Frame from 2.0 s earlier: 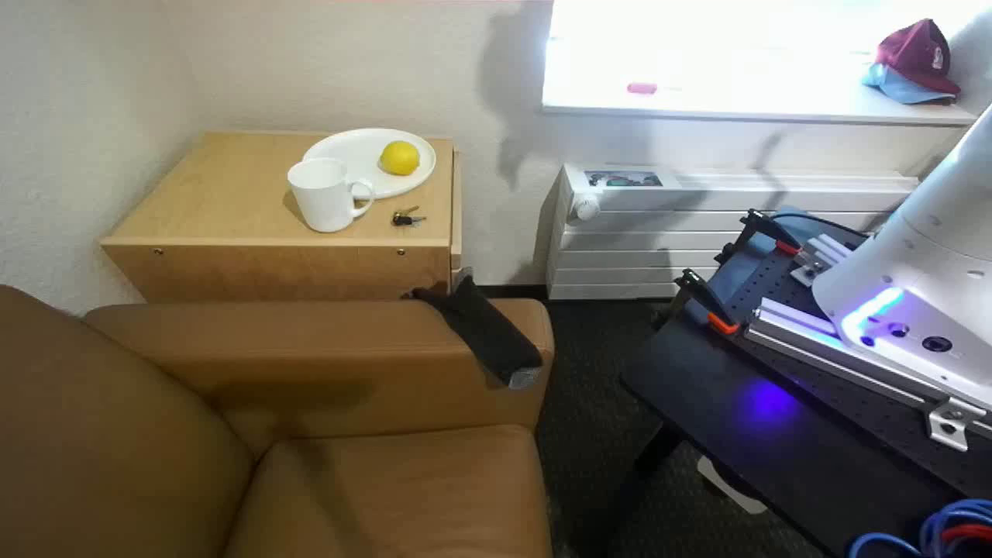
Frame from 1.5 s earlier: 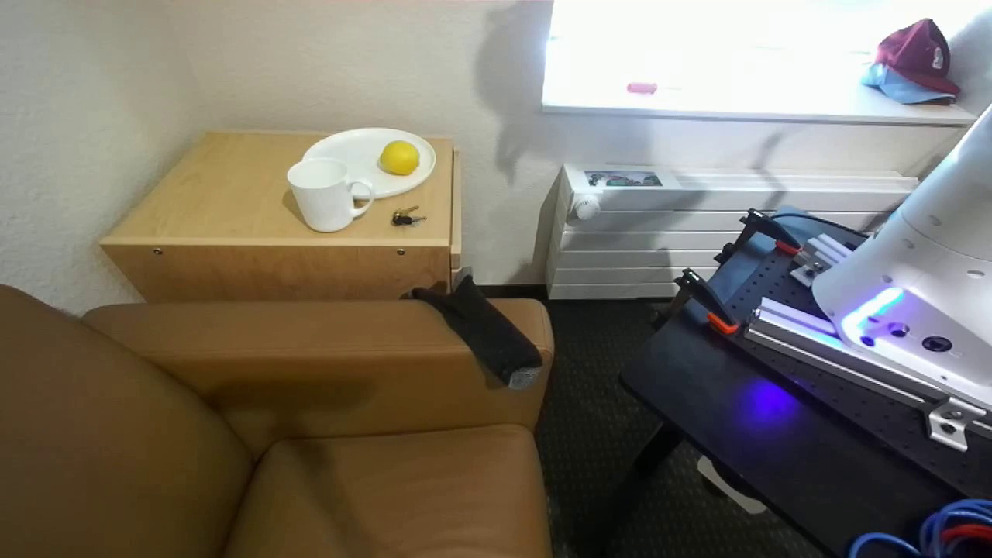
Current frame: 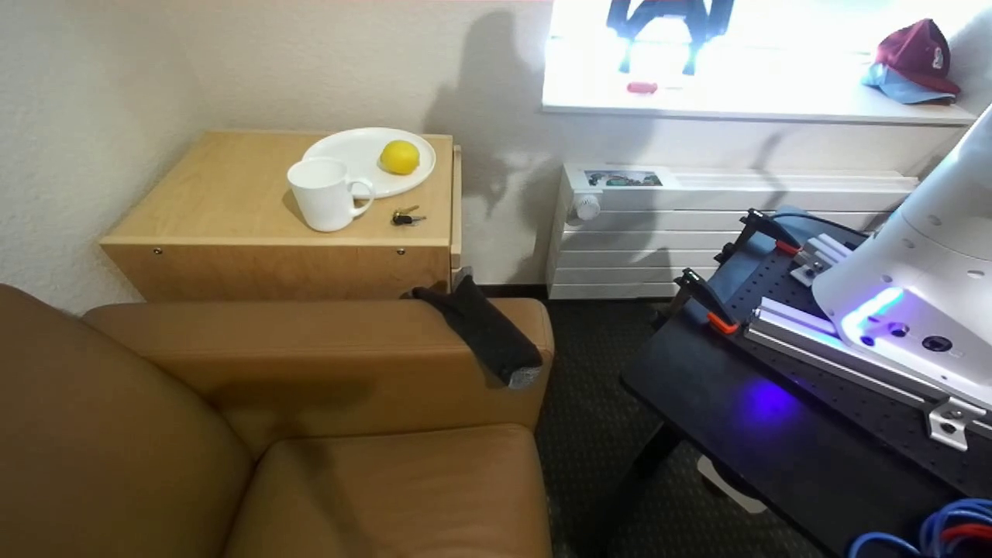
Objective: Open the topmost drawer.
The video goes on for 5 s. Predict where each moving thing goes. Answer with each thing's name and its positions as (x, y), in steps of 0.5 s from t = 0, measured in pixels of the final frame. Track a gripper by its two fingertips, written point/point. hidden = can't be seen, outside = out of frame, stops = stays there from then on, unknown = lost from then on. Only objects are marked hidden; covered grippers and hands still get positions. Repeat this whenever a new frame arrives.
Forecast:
gripper: (681, 73)/(624, 72) (597, 132)/(547, 131) (589, 165)/(538, 165) (572, 186)/(524, 181) (517, 231)/(472, 218) (519, 237)/(474, 225) (519, 232)/(477, 224) (507, 232)/(465, 221) (503, 230)/(459, 217) (503, 238)/(459, 227) (505, 242)/(462, 232)

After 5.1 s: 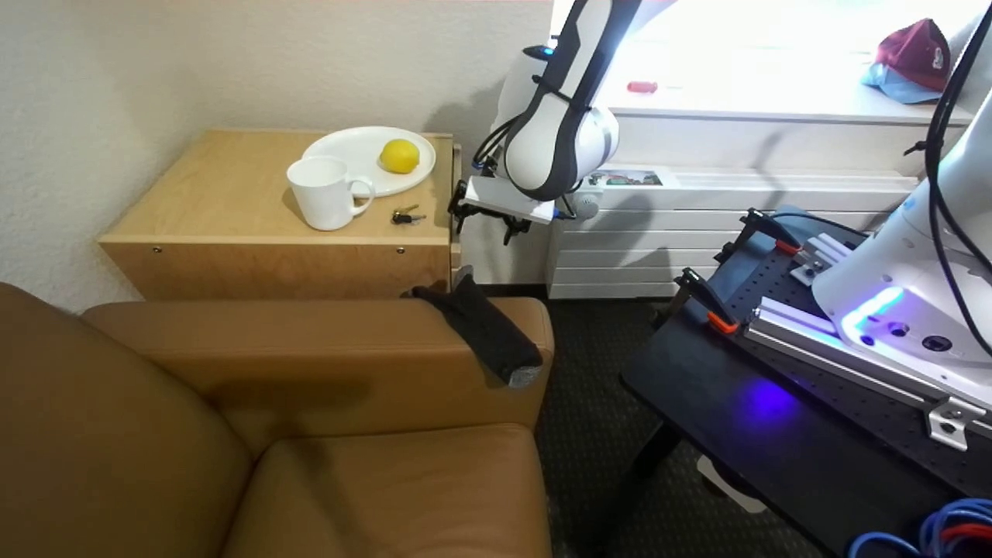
gripper: (504, 241)/(461, 232) (497, 236)/(455, 225) (497, 241)/(454, 229) (499, 244)/(456, 231) (505, 238)/(463, 226) (495, 228)/(455, 213) (497, 234)/(456, 219) (499, 237)/(460, 222) (494, 239)/(455, 222) (499, 237)/(458, 222) (523, 230)/(482, 219)

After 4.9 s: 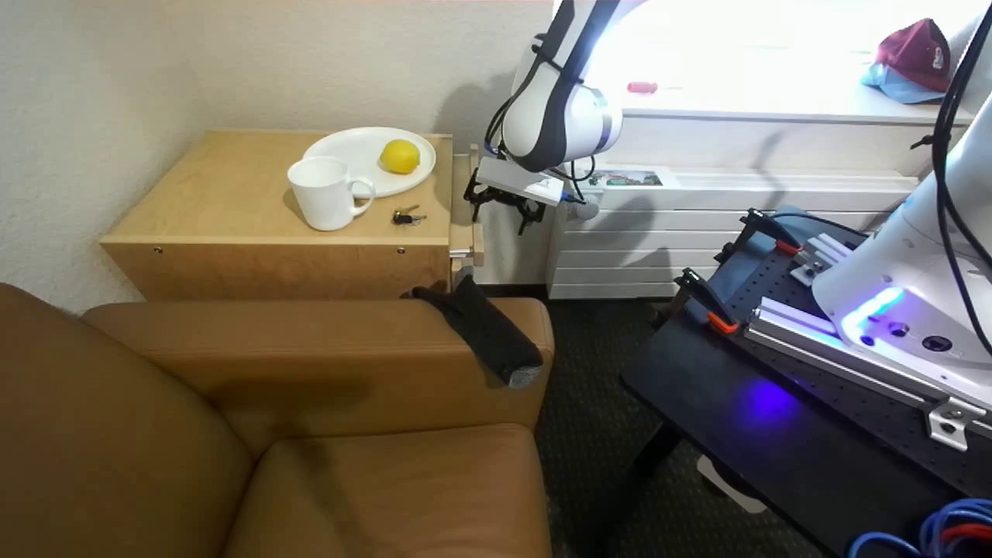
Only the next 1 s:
light wooden drawer: (467, 206) (487, 207) (508, 207)
gripper: (518, 231)/(477, 220) (573, 222)/(532, 214) (610, 213)/(569, 204)

